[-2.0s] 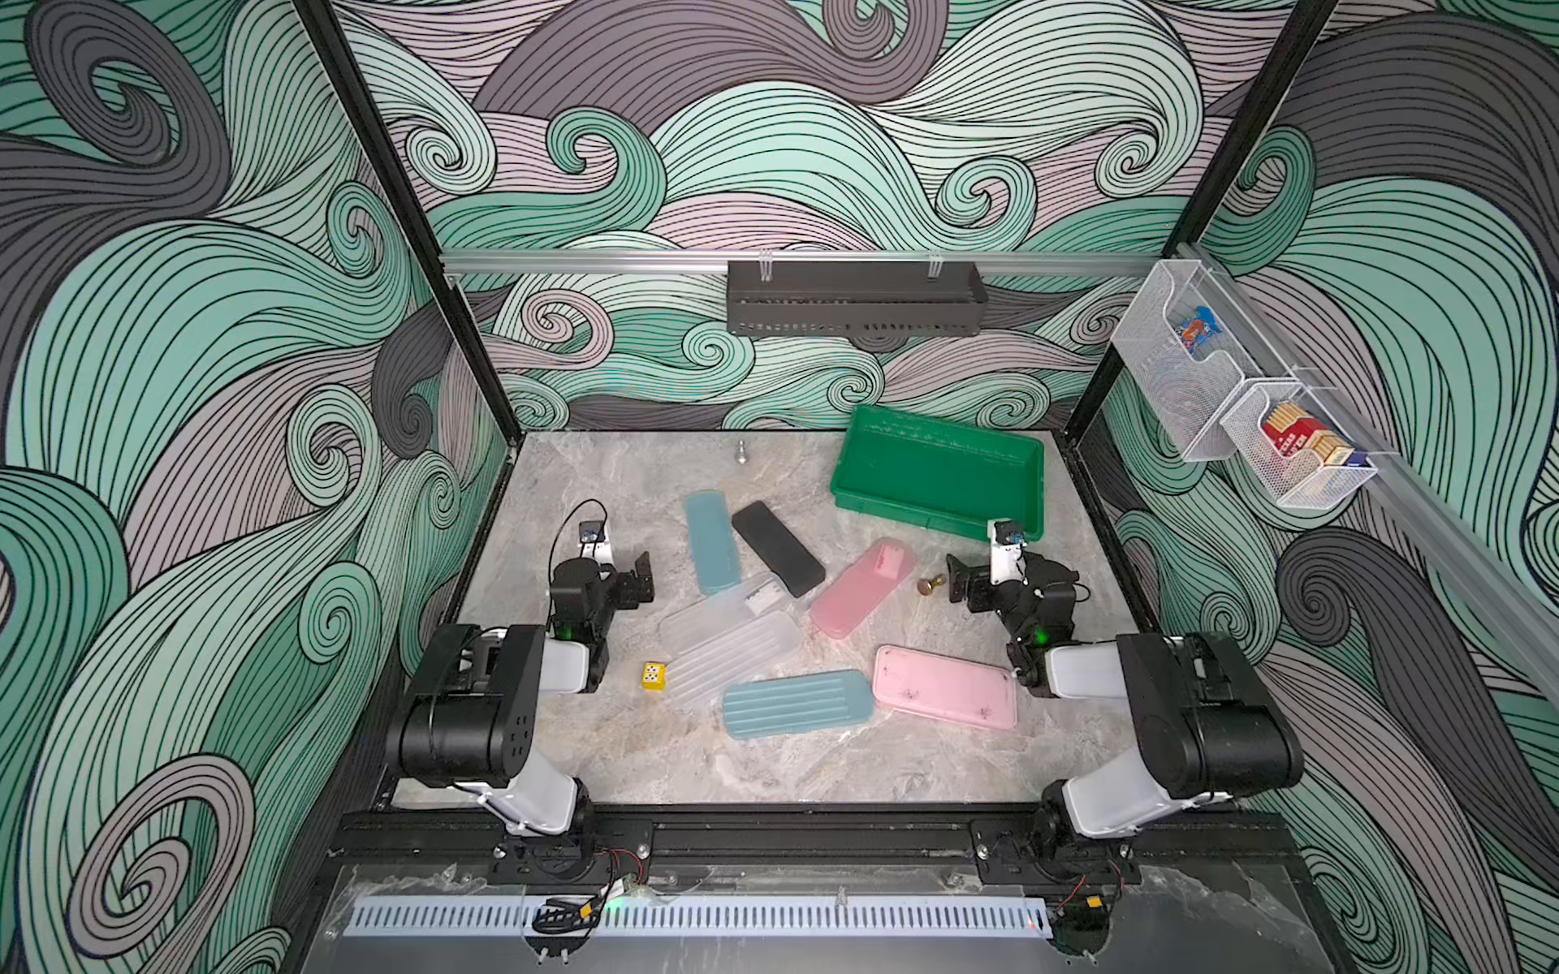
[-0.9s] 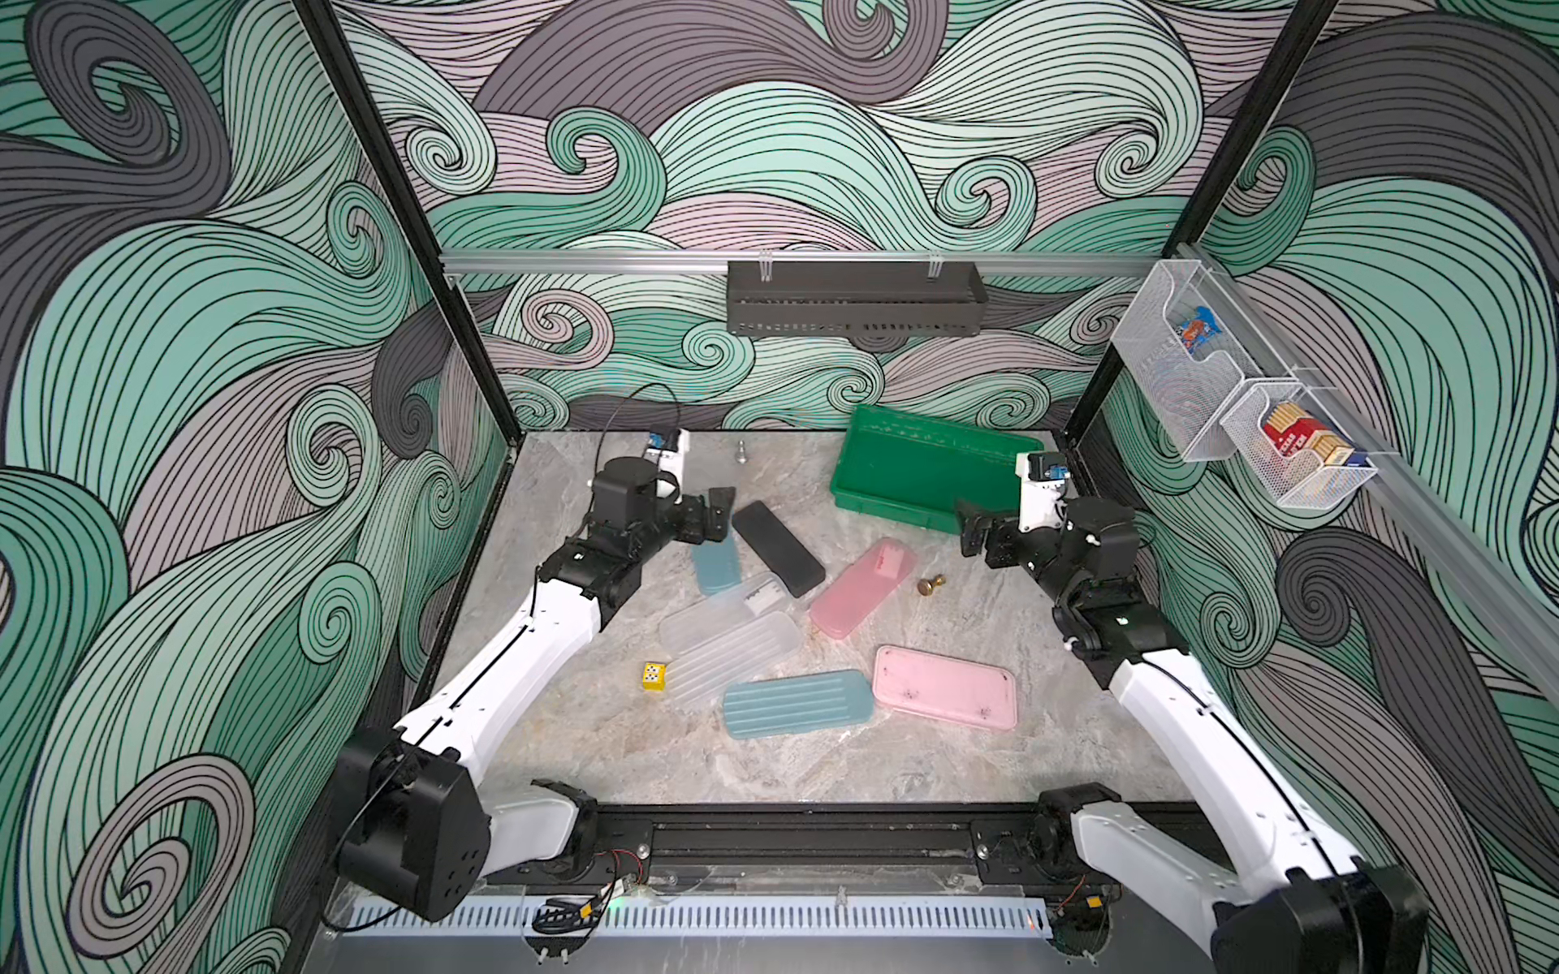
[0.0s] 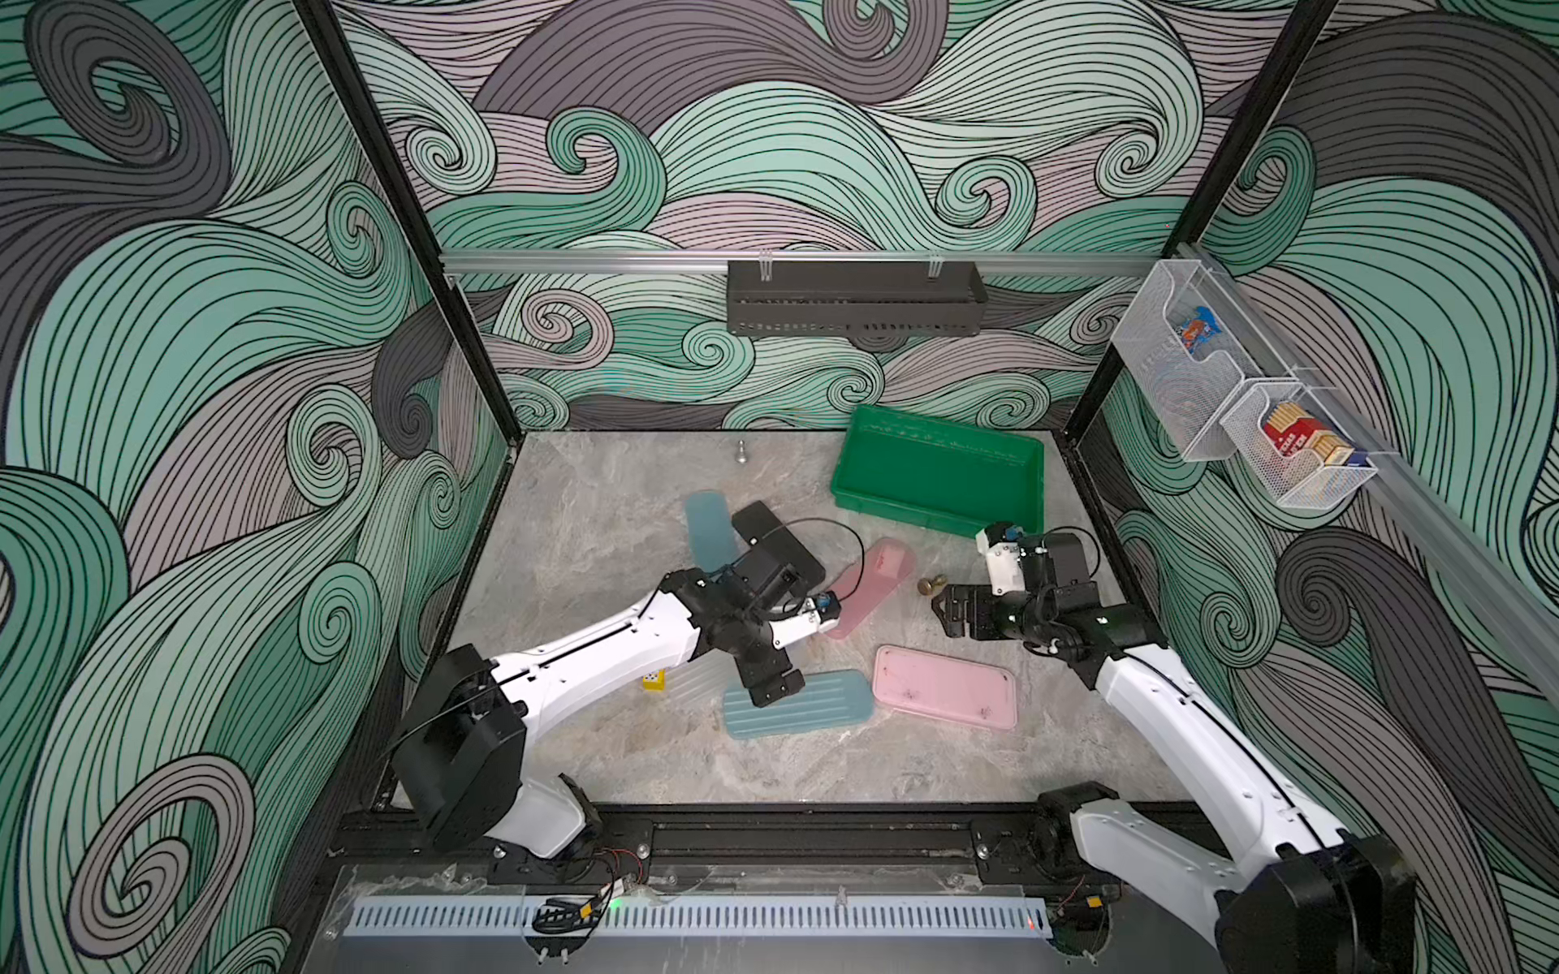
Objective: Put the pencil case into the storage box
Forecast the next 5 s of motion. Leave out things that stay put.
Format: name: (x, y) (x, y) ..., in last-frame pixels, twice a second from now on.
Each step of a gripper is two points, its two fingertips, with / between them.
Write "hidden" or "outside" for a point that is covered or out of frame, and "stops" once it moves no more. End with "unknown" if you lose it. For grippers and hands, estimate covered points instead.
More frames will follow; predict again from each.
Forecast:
ribbed blue pencil case: (796, 704) (796, 704) (799, 704) (804, 705) (801, 707) (795, 689) (804, 615) (838, 507) (860, 475) (882, 443) (884, 439)
left gripper: (804, 687)/(758, 706) (809, 735)/(758, 743) (818, 733)/(770, 740) (828, 728)/(780, 737) (829, 727)/(780, 737) (822, 709)/(774, 722) (834, 631)/(790, 652) (871, 510)/(838, 537) (887, 478)/(862, 508) (904, 446)/(887, 480) (906, 446)/(889, 480)
right gripper: (933, 594)/(945, 636) (935, 594)/(948, 636) (935, 594)/(948, 636) (937, 594)/(951, 636) (938, 594)/(952, 636) (938, 594)/(952, 635) (943, 589)/(956, 628) (965, 570)/(972, 609) stops

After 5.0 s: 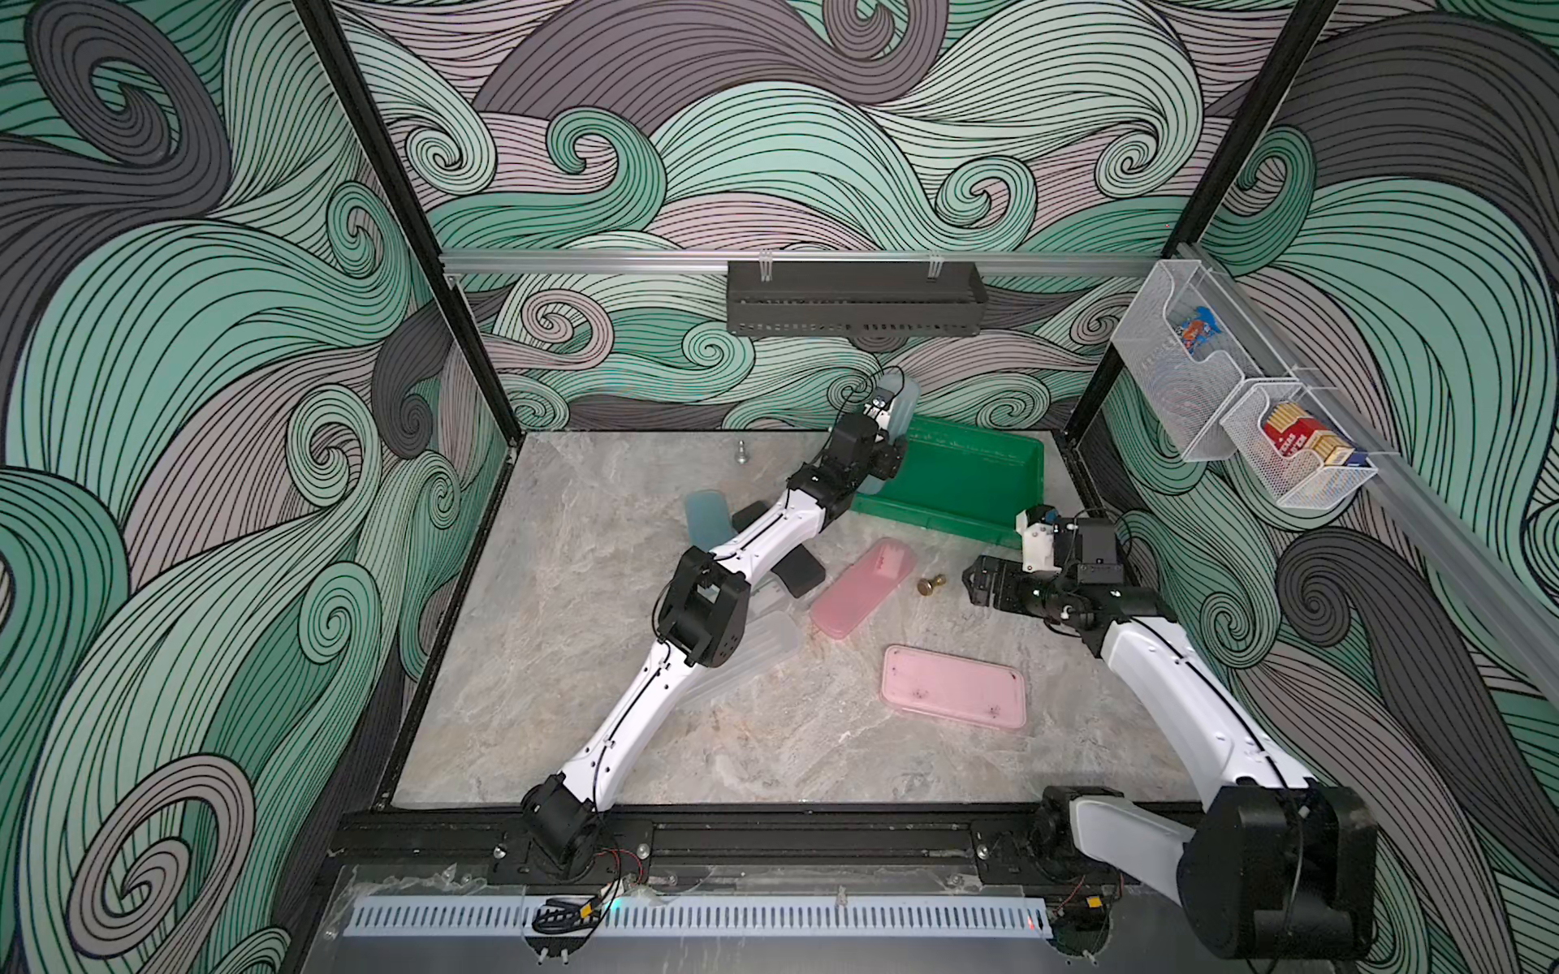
ribbed blue pencil case: (884, 438) (887, 446) (878, 458) (876, 458) (874, 458) (874, 458) (874, 461) (866, 476) (847, 495) (833, 504) (833, 504)
green storage box: (938, 472) (938, 472) (938, 472) (938, 472) (938, 472) (938, 473) (940, 475) (932, 481) (917, 495) (904, 502) (904, 502)
small brass chess piece: (931, 584) (931, 584) (931, 584) (931, 584) (931, 584) (931, 584) (931, 584) (931, 584) (932, 585) (952, 597) (965, 601)
left gripper: (906, 446)/(889, 480) (906, 455)/(894, 485) (892, 459)/(881, 492) (871, 439)/(863, 473) (843, 431)/(838, 465) (848, 451)/(843, 486) (847, 466)/(842, 500) (844, 479)/(837, 513) (832, 498)/(825, 534) (820, 509)/(810, 545) (814, 538)/(796, 571)

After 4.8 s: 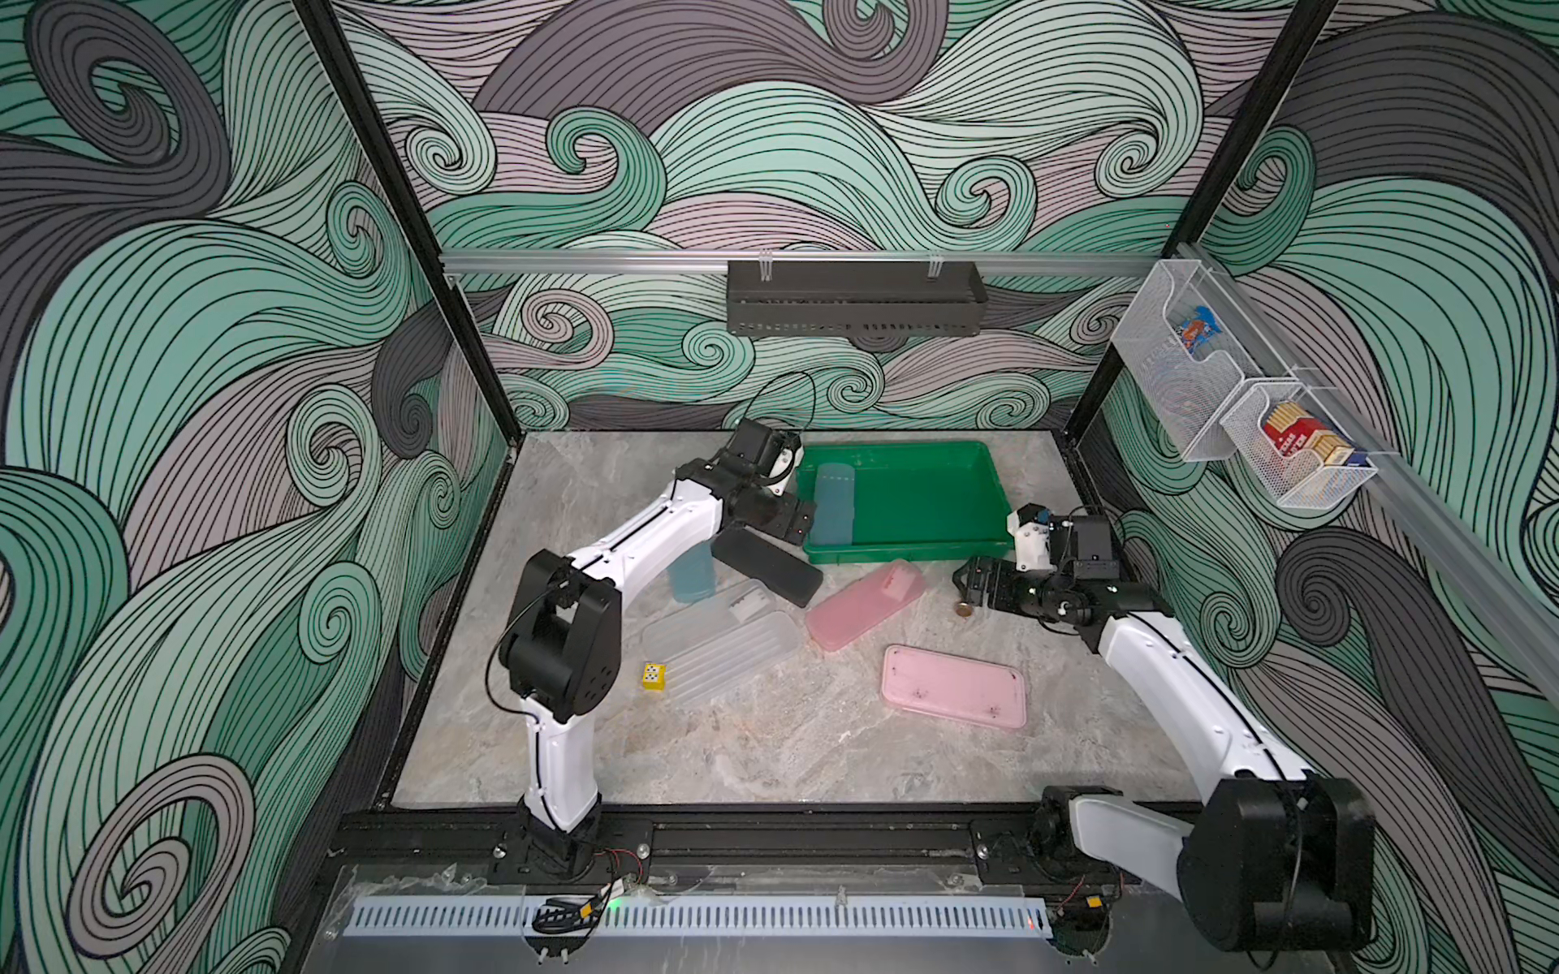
translucent pink pencil case: (865, 604) (865, 604) (865, 604) (865, 605) (866, 606) (871, 614) (870, 618) (846, 615) (861, 573) (874, 509) (885, 477)
left gripper: (814, 509)/(801, 543) (814, 582)/(789, 615) (848, 623)/(815, 654) (887, 627)/(854, 655) (889, 626)/(856, 654) (892, 631)/(857, 658) (891, 635)/(856, 660) (869, 634)/(833, 662) (883, 589)/(855, 625) (900, 520)/(883, 559) (913, 492)/(899, 528)

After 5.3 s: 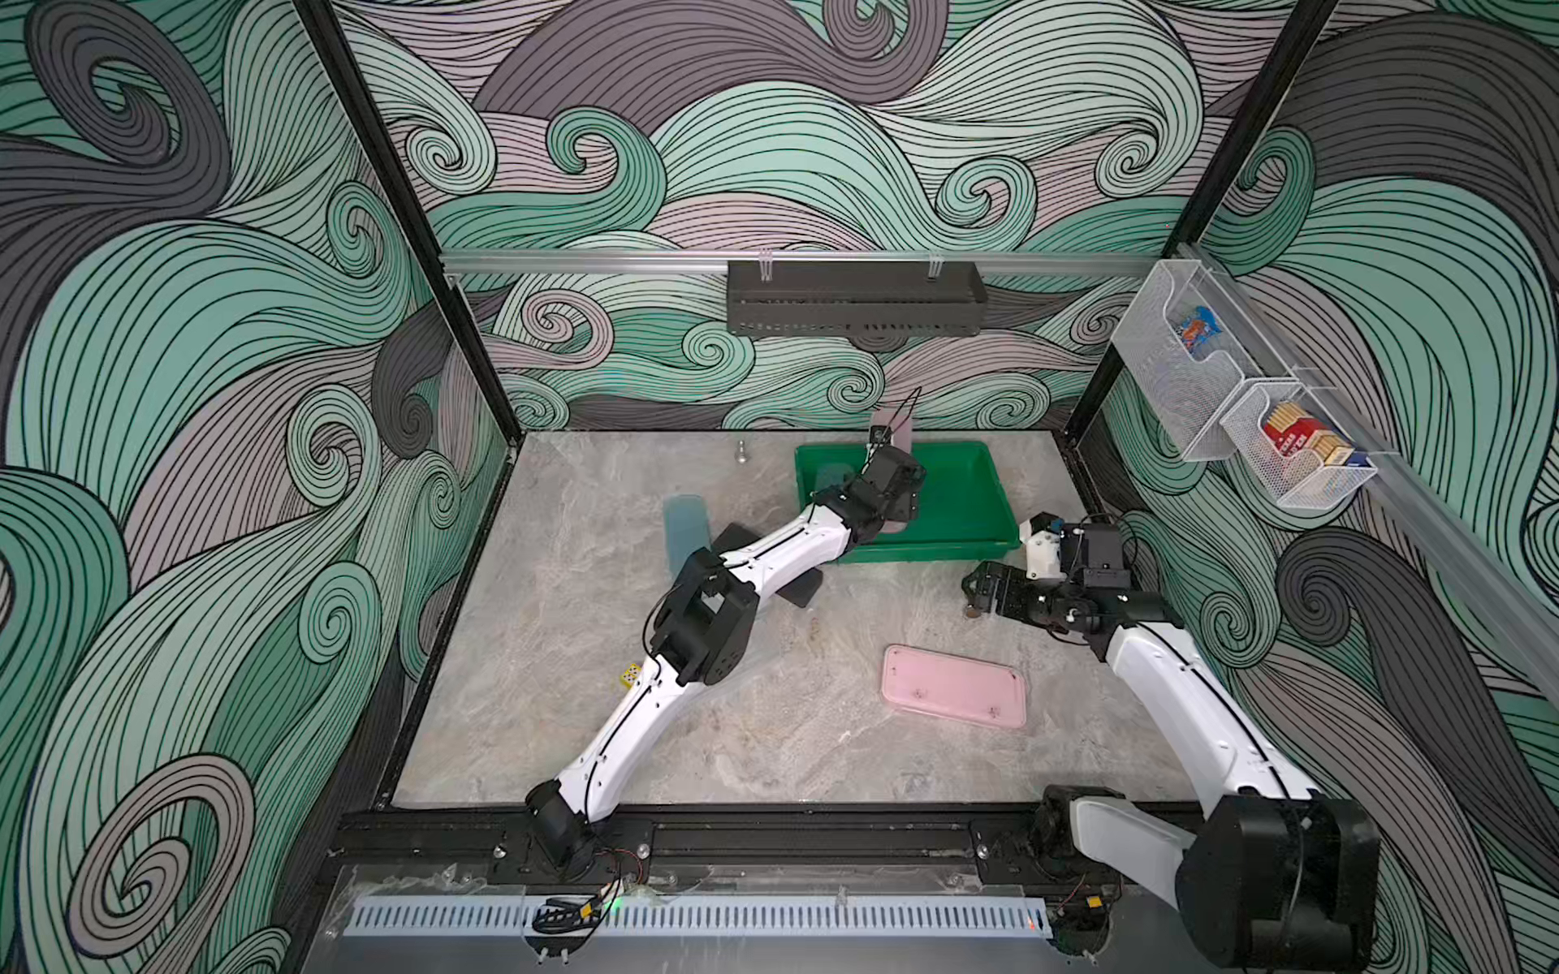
translucent pink pencil case: (894, 468) (881, 493) stops
left gripper: (921, 487)/(909, 521) (912, 503)/(900, 536) (905, 498)/(895, 535) (864, 491)/(853, 533) (770, 553)/(764, 596) (718, 587)/(720, 631) (688, 606)/(694, 649) (675, 614)/(685, 655) stops
right gripper: (962, 572)/(972, 609) (962, 572)/(972, 609) (962, 572)/(972, 609) (945, 577)/(959, 613) (876, 589)/(899, 622) (816, 584)/(842, 613) (780, 569)/(807, 594) (752, 557)/(779, 579) (748, 555)/(772, 574) (745, 552)/(767, 572) (738, 542)/(760, 565)

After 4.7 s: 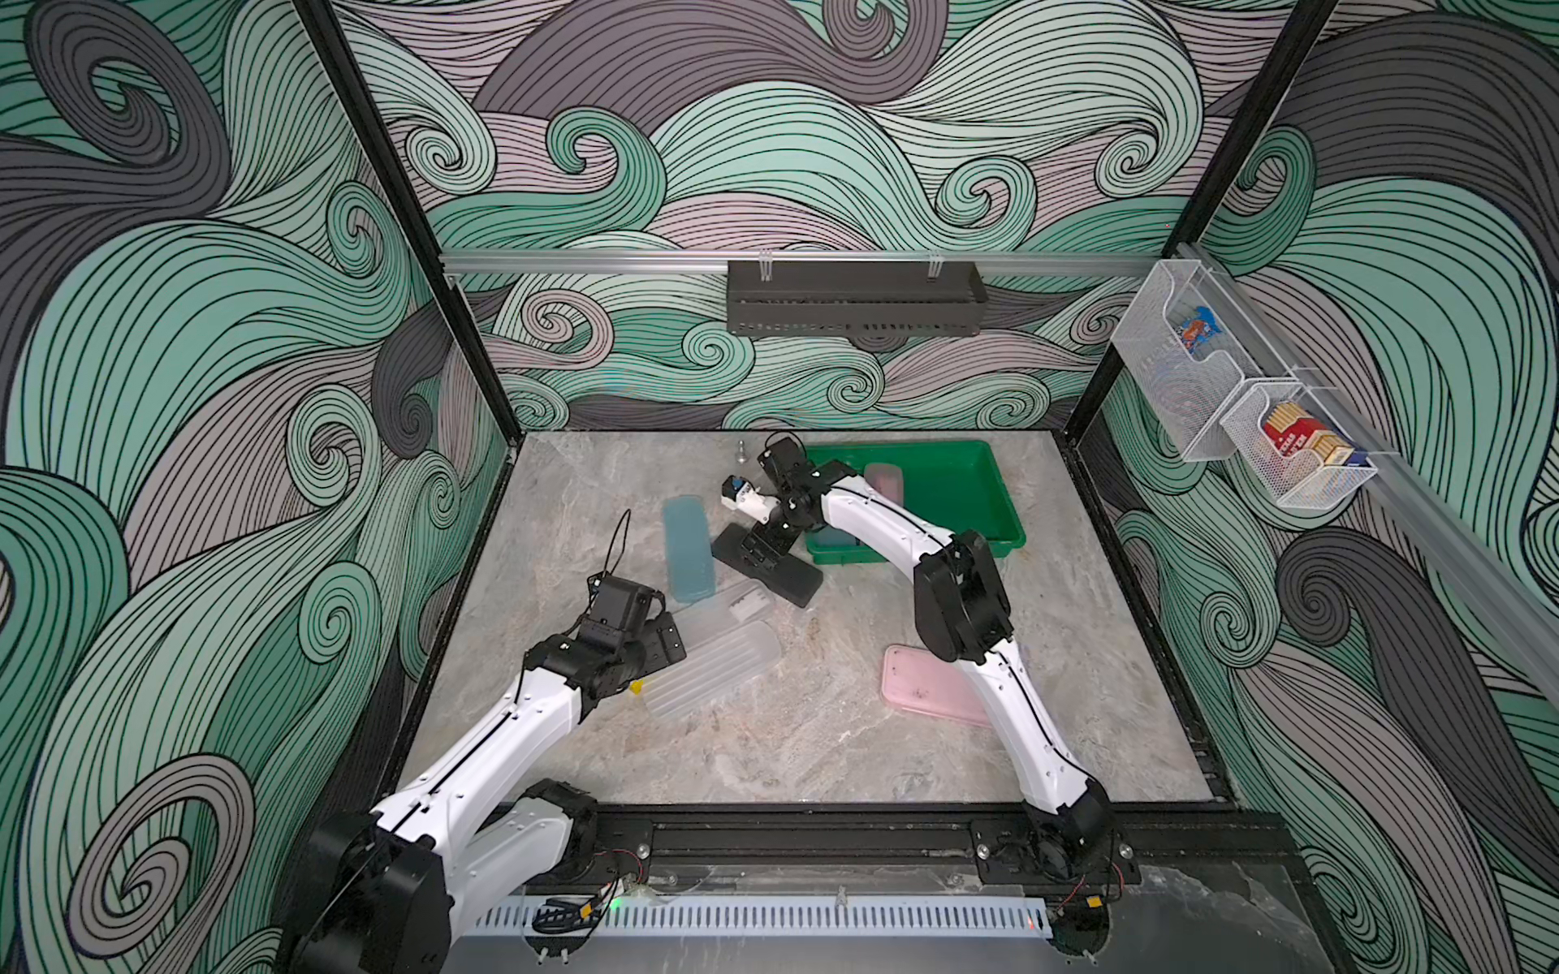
black pencil case: (767, 565) (767, 565) (770, 562) (773, 560) (773, 561) (768, 562) (766, 551) (835, 486) (895, 474) (921, 493) (929, 506)
right gripper: (743, 550)/(765, 570) (736, 538)/(758, 562) (739, 543)/(762, 566) (742, 544)/(765, 566) (739, 542)/(761, 565) (731, 539)/(753, 565) (730, 526)/(753, 553) (804, 457)/(826, 483) (867, 436)/(881, 464) (891, 453)/(899, 483) (898, 468)/(906, 497)

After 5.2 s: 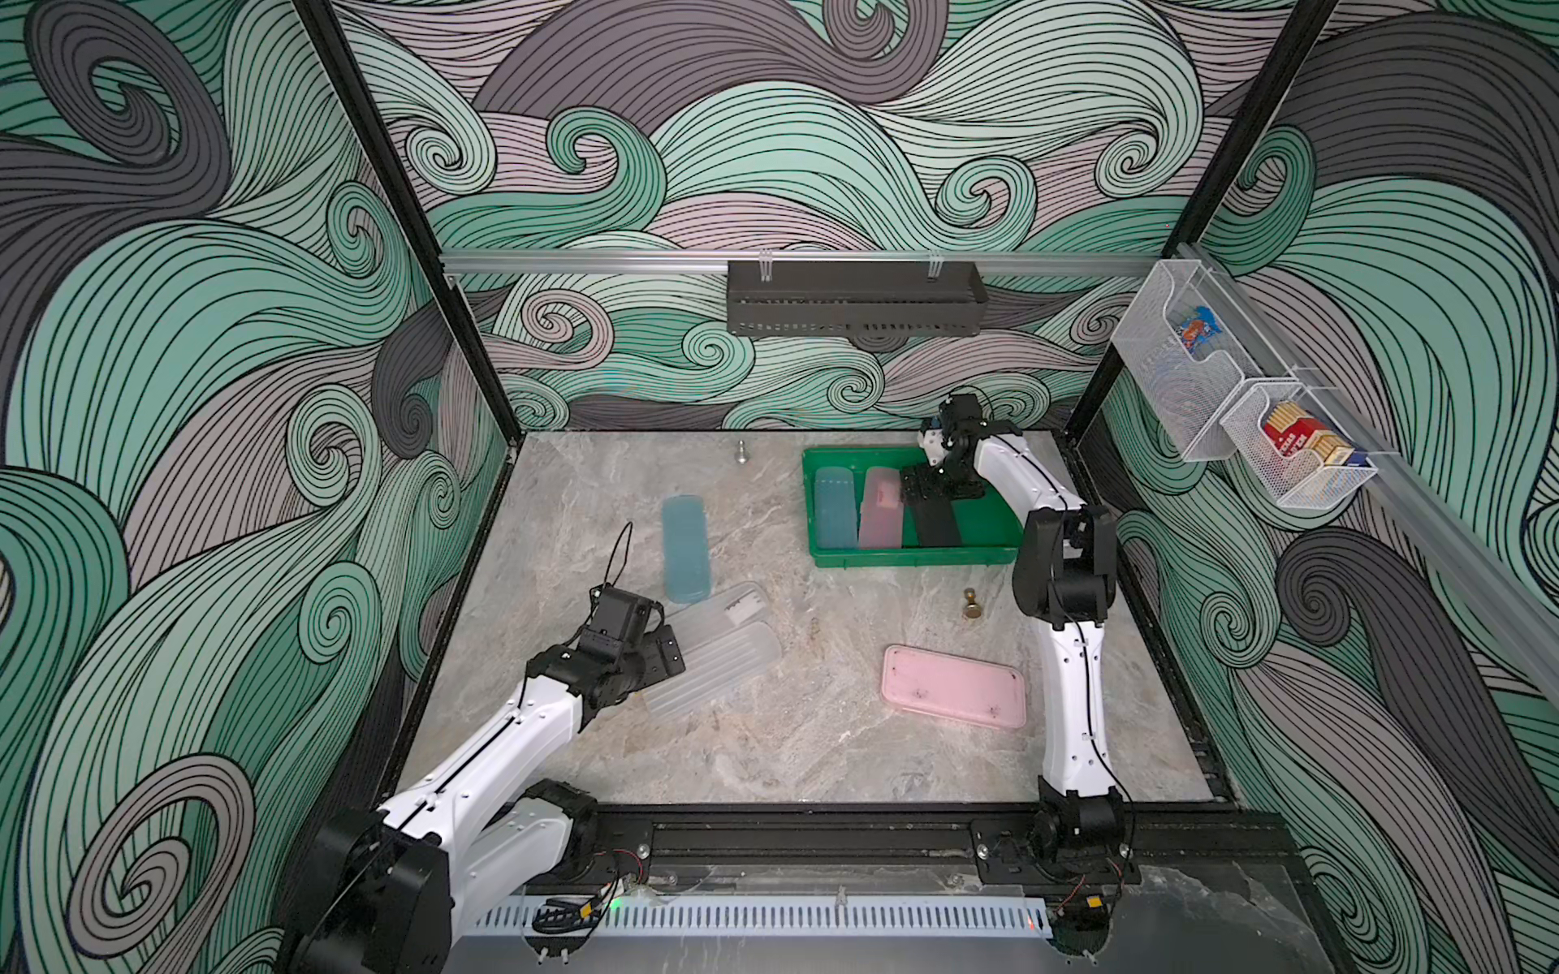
ribbed clear pencil case: (711, 670) (711, 670) (711, 670) (713, 669) (716, 667) (723, 662) (734, 655) (744, 648) (753, 643) stops
left gripper: (672, 626)/(682, 670) (672, 626)/(682, 670) (678, 626)/(690, 670) (677, 624)/(689, 667) (689, 642)/(702, 685) (706, 655)/(718, 699) (736, 656)/(731, 695) (765, 657)/(743, 692) (790, 661)/(753, 689) (795, 666)/(757, 687) (801, 649)/(762, 671)
right gripper: (901, 470)/(909, 499) (913, 446)/(918, 480) (861, 529)/(876, 561) (823, 583)/(845, 615) (797, 599)/(821, 629) (784, 614)/(806, 643) (810, 611)/(831, 643) (835, 608)/(857, 643) (855, 606)/(877, 643) (857, 606)/(879, 643) (869, 597)/(888, 634)

